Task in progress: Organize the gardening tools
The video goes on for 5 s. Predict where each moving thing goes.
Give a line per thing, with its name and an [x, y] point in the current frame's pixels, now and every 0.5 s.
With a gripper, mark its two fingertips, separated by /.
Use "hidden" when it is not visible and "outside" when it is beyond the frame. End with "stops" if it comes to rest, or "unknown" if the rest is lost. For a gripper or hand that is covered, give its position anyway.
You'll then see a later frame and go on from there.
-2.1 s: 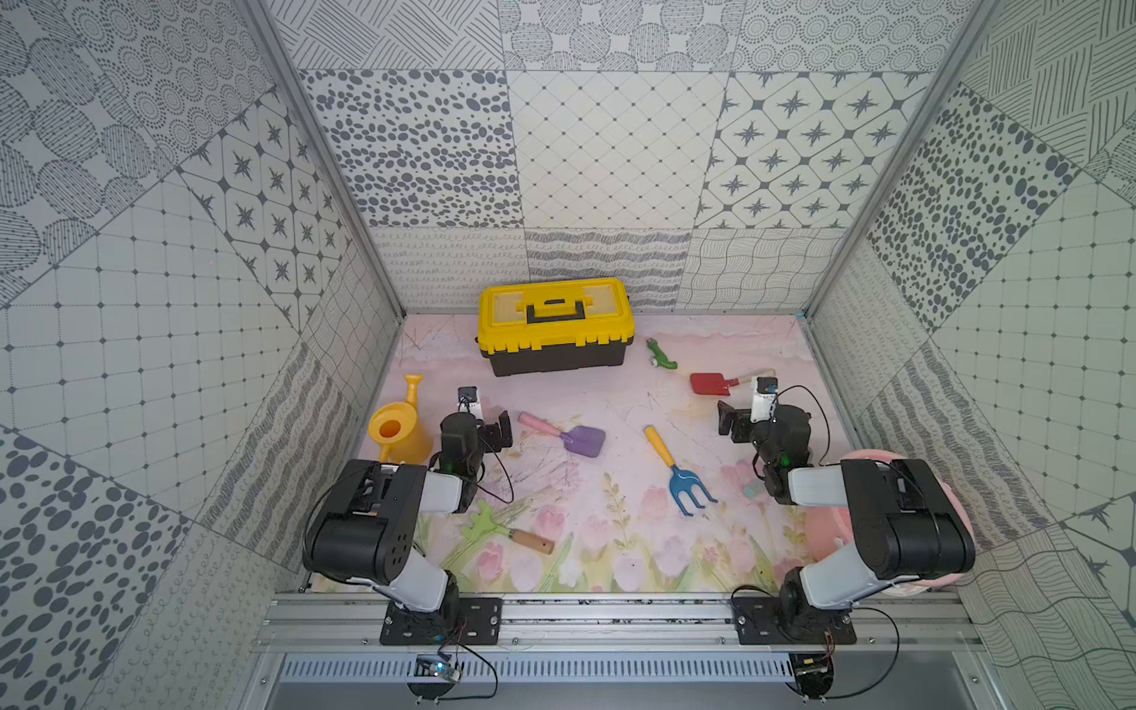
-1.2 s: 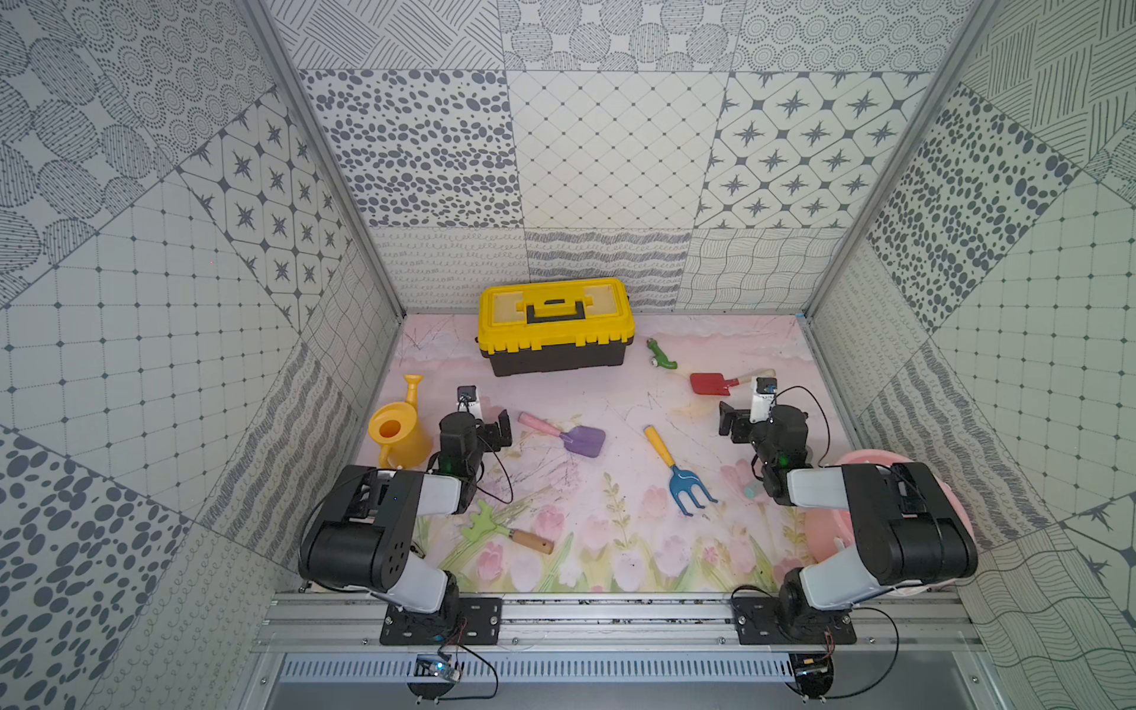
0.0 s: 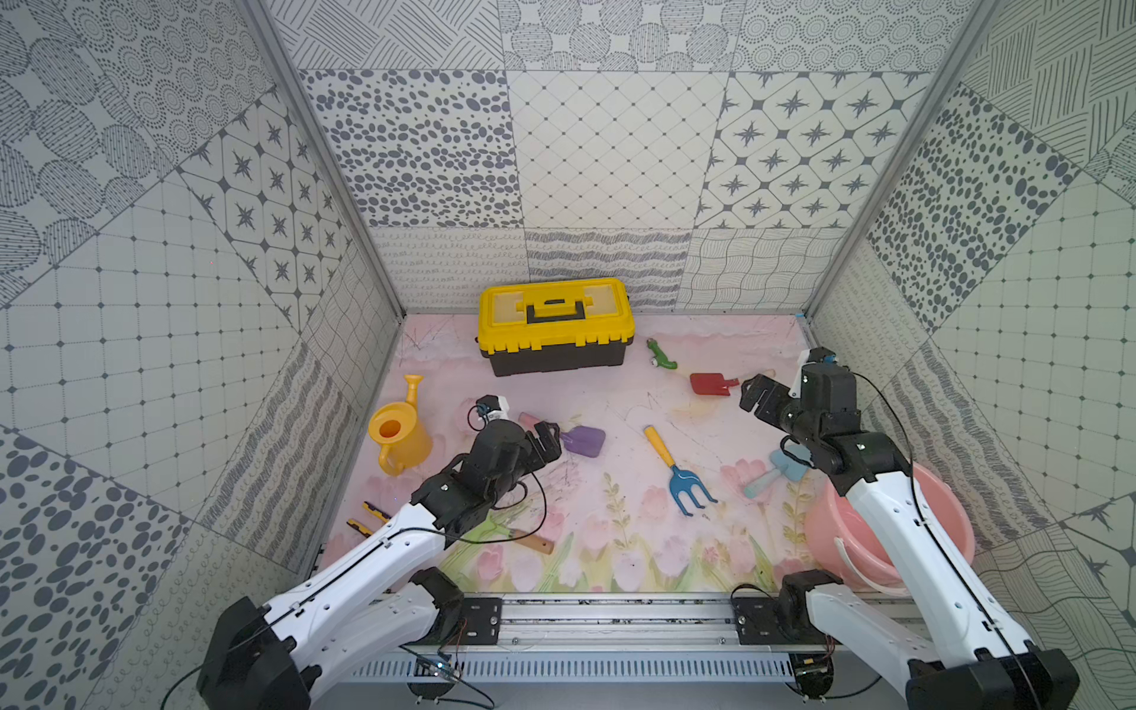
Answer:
pink bucket: [887, 520] [887, 520] [887, 520] [879, 520] [827, 401] [713, 376] [668, 378] [633, 390] [607, 398] [610, 397] [616, 394]
robot's left gripper: [518, 439]/[556, 424] [530, 449]/[571, 440] [527, 448]/[567, 439] [525, 450]/[566, 440] [527, 454]/[569, 444] [526, 454]/[568, 445] [524, 453]/[566, 444] [524, 454]/[566, 444] [524, 454]/[566, 444] [524, 453]/[566, 444] [510, 446]/[553, 435]
robot's right gripper: [745, 384]/[787, 405] [808, 431]/[859, 465] [810, 461]/[841, 484] [821, 463]/[830, 468] [748, 387]/[757, 388] [641, 366]/[649, 364] [606, 390]/[613, 387] [578, 409]/[584, 405] [558, 419]/[586, 398] [567, 412]/[595, 392] [584, 431]/[621, 404]

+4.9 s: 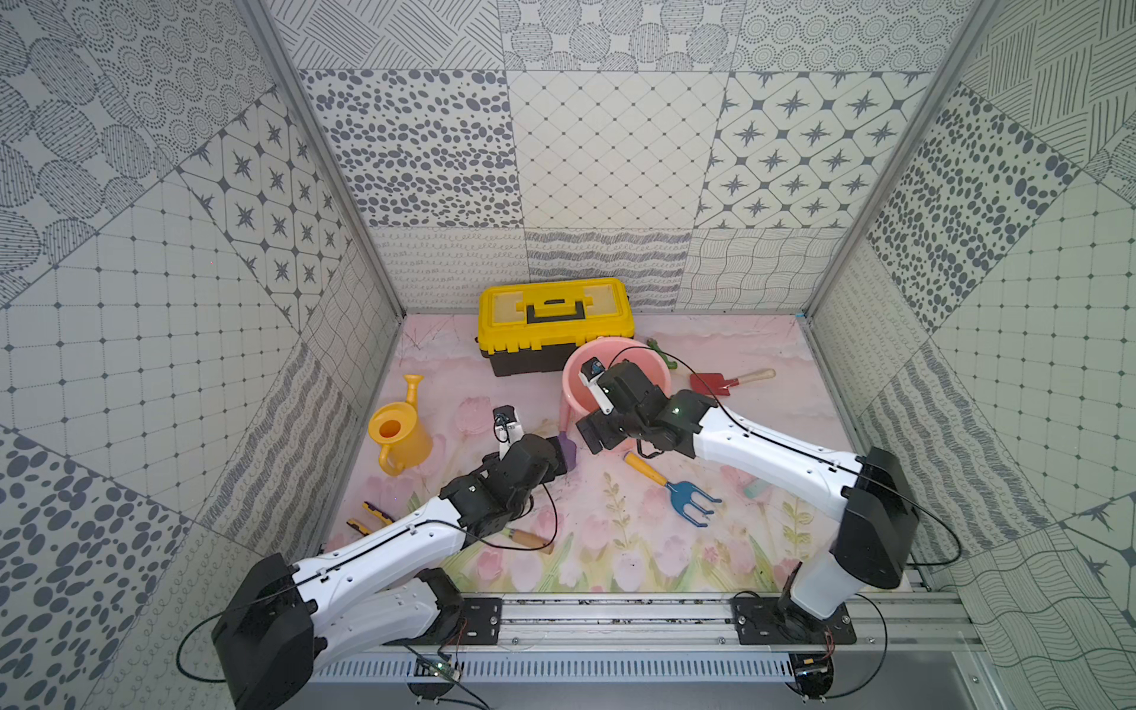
yellow watering can: [399, 430] [399, 430] [399, 430] [399, 430] [405, 428] [408, 426] [410, 423] [418, 408] [516, 343] [673, 329] [711, 365]
robot's left gripper: [514, 447]/[557, 437] [477, 431]/[518, 409] [403, 422]/[438, 386] [363, 462]/[393, 422] [405, 448]/[432, 411] [439, 436]/[464, 410] [435, 436]/[449, 423] [436, 427]/[443, 421] [493, 372]/[501, 368] [667, 375]/[676, 376] [729, 415]/[738, 418]
robot's right gripper: [579, 428]/[616, 402] [615, 444]/[653, 420] [621, 438]/[659, 416] [619, 443]/[657, 420] [618, 443]/[656, 421] [617, 444]/[655, 421] [617, 443]/[655, 422] [618, 441]/[657, 421] [684, 408]/[727, 413] [741, 404]/[780, 428] [789, 410]/[828, 442]

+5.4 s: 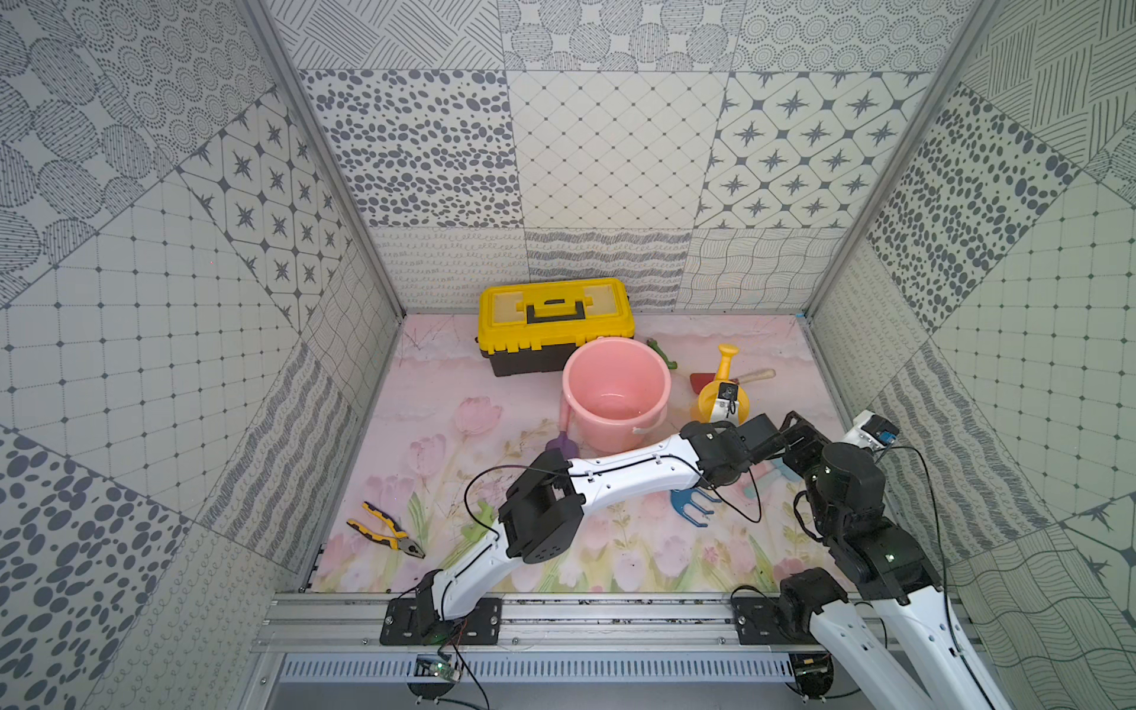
yellow watering can: [722, 396] [704, 400] [698, 405] stops
robot's left gripper: [716, 434]/[724, 435] [703, 436]/[712, 436] [696, 443]/[704, 442] [698, 442]/[706, 441] [697, 441]/[721, 440] [676, 431]/[727, 441] [587, 439]/[637, 455] [531, 447]/[580, 461] [525, 443]/[576, 455] stops
robot's right gripper: [791, 413]/[830, 445] [792, 417]/[833, 449] [790, 417]/[831, 449] [791, 416]/[831, 449] [789, 416]/[830, 448] [768, 409]/[808, 436] [745, 409]/[782, 430] [764, 358]/[777, 367] [747, 343]/[759, 351] [749, 363]/[759, 370] [748, 393]/[760, 403]

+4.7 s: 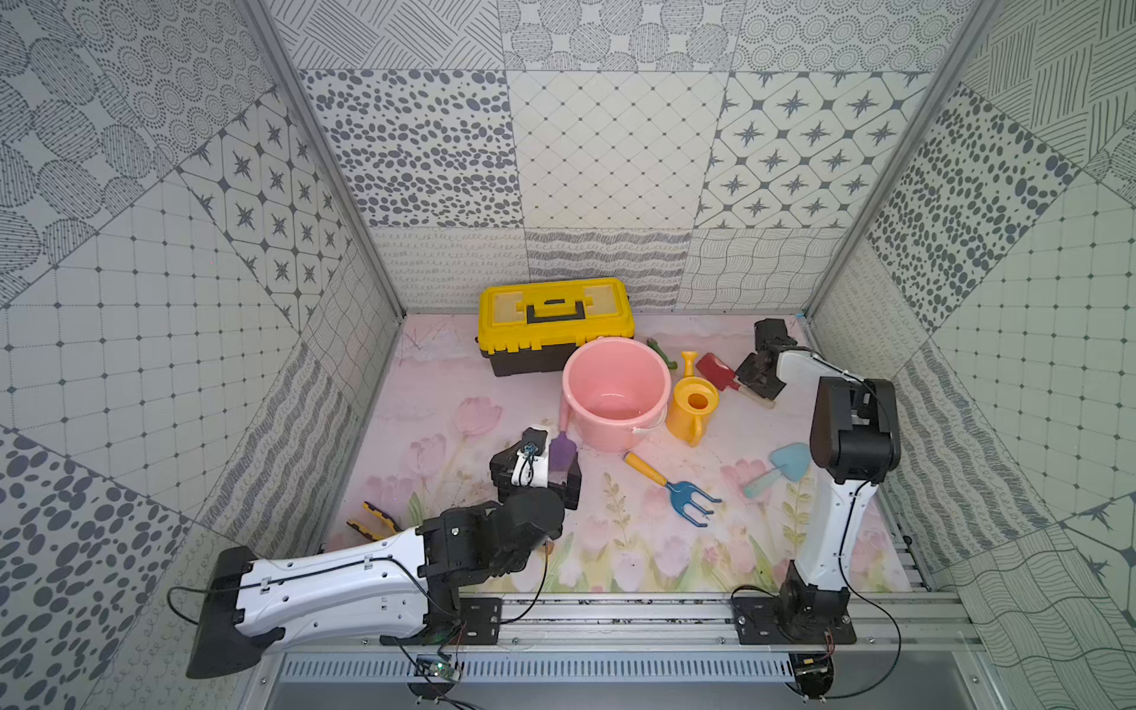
red shovel with wooden handle: [731, 380] [727, 381] [730, 382] [735, 382] [763, 364] [724, 362] [661, 384] [658, 385] [656, 383] [642, 371] [620, 357]
robot's left gripper: [523, 442]/[575, 453] [522, 443]/[574, 453] [523, 443]/[574, 453] [522, 443]/[573, 452] [522, 444]/[573, 454] [522, 441]/[572, 451] [578, 390]/[618, 398] [632, 357]/[655, 364] [635, 360]/[637, 361] [620, 334]/[622, 334] [605, 328]/[606, 329]
robot's right gripper: [750, 380]/[760, 387] [740, 393]/[761, 409] [724, 385]/[747, 399] [730, 402]/[739, 408] [748, 393]/[756, 398] [719, 401]/[728, 402] [659, 427]/[668, 424] [659, 428]/[668, 424] [657, 430]/[668, 425] [649, 430]/[695, 413] [659, 423]/[707, 410]

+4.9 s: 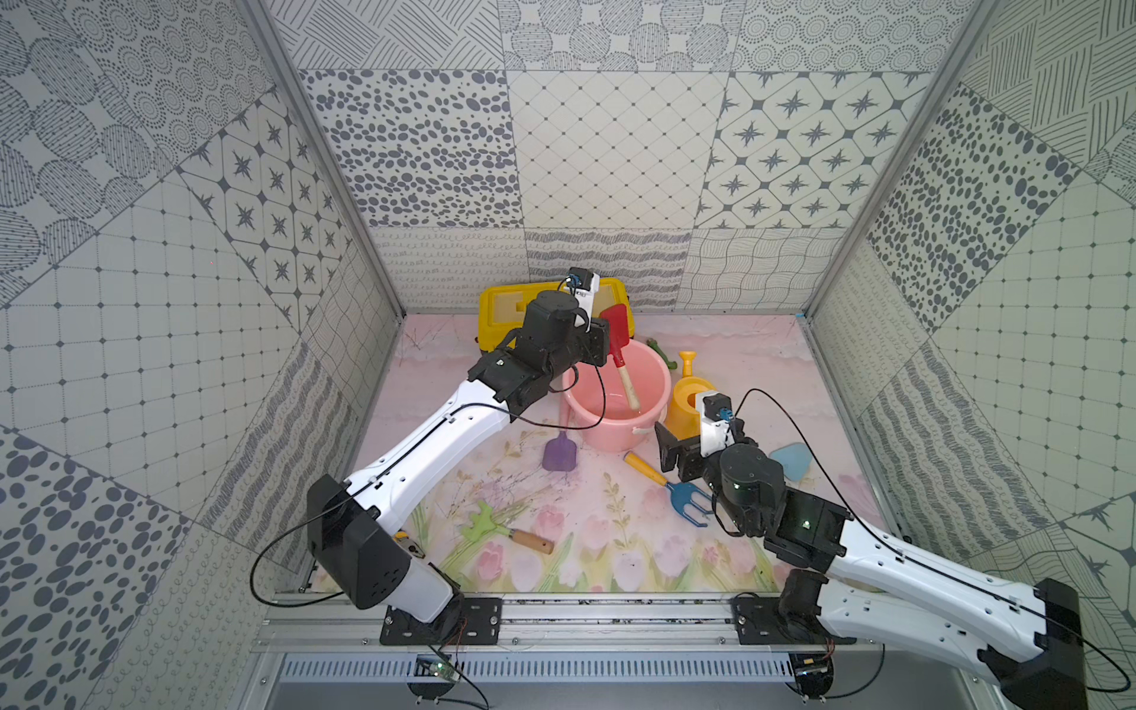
red shovel with wooden handle: [619, 351] [623, 378] [612, 383] stops
green rake with wooden handle: [508, 531] [508, 531] [508, 531] [508, 531] [508, 531] [508, 531] [508, 531] [511, 525] [527, 506] [563, 456] [579, 440]
robot's left gripper: [603, 322]/[605, 322] [615, 352]/[619, 354] [599, 344]/[627, 354] [531, 392]/[572, 385] [471, 452]/[510, 431] [452, 465]/[489, 439] [448, 468]/[483, 440] [448, 470]/[483, 442] [455, 467]/[490, 441] [495, 451]/[522, 436] [545, 439]/[559, 433]
robot's right gripper: [656, 424]/[704, 411] [661, 422]/[709, 411] [657, 426]/[704, 413] [603, 476]/[639, 443] [542, 508]/[561, 480] [525, 537]/[538, 516] [520, 540]/[532, 520] [529, 544]/[536, 532] [546, 525]/[554, 514] [576, 484]/[586, 474] [590, 471]/[601, 462]

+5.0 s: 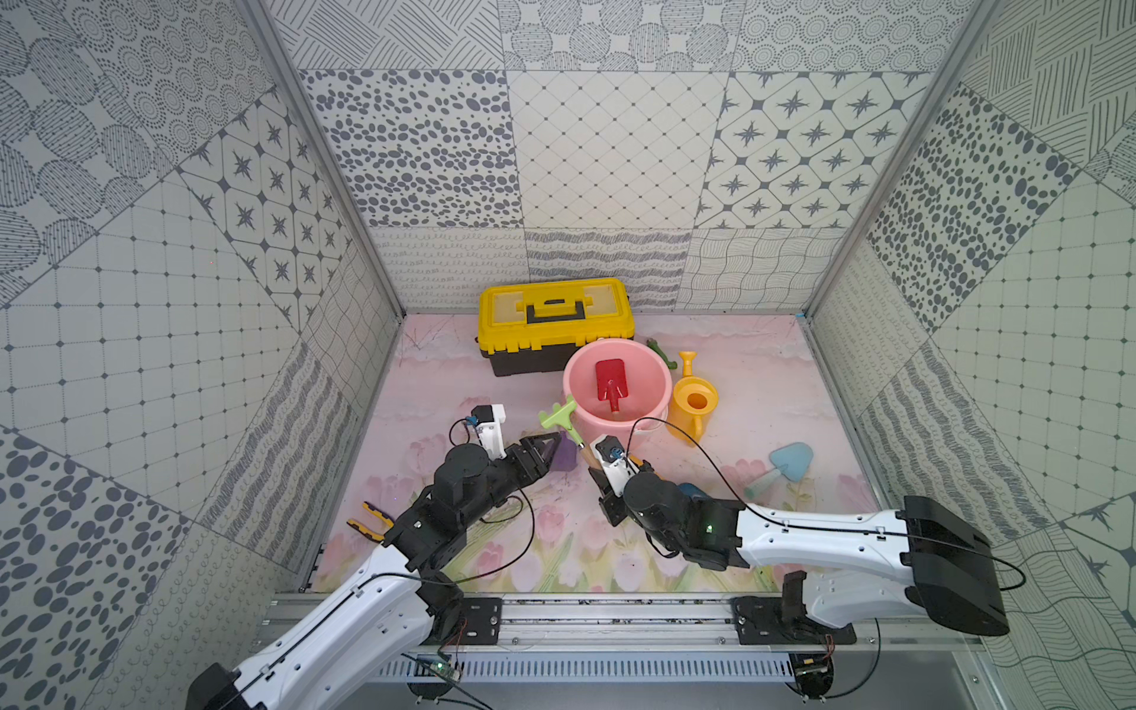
green rake with wooden handle: [579, 440] [580, 440] [580, 440] [580, 440] [577, 430] [584, 397] [606, 369] [614, 368] [604, 388] [596, 398] [591, 398]
robot's left gripper: [543, 440]/[557, 434] [560, 430]/[571, 426] [551, 422]/[561, 416] [553, 417]/[557, 414] [551, 413]/[553, 411] [554, 377]/[557, 377] [582, 330]/[586, 331] [600, 330]/[605, 332] [599, 341]/[619, 354] [592, 329]/[629, 353] [576, 385]/[612, 400]
robot's right gripper: [590, 471]/[601, 462] [592, 470]/[603, 461] [591, 474]/[602, 465] [590, 472]/[601, 462] [584, 472]/[605, 453] [608, 452]/[653, 427] [649, 433]/[697, 417] [652, 431]/[700, 417] [653, 430]/[701, 417] [657, 428]/[705, 418] [696, 419]/[741, 428]

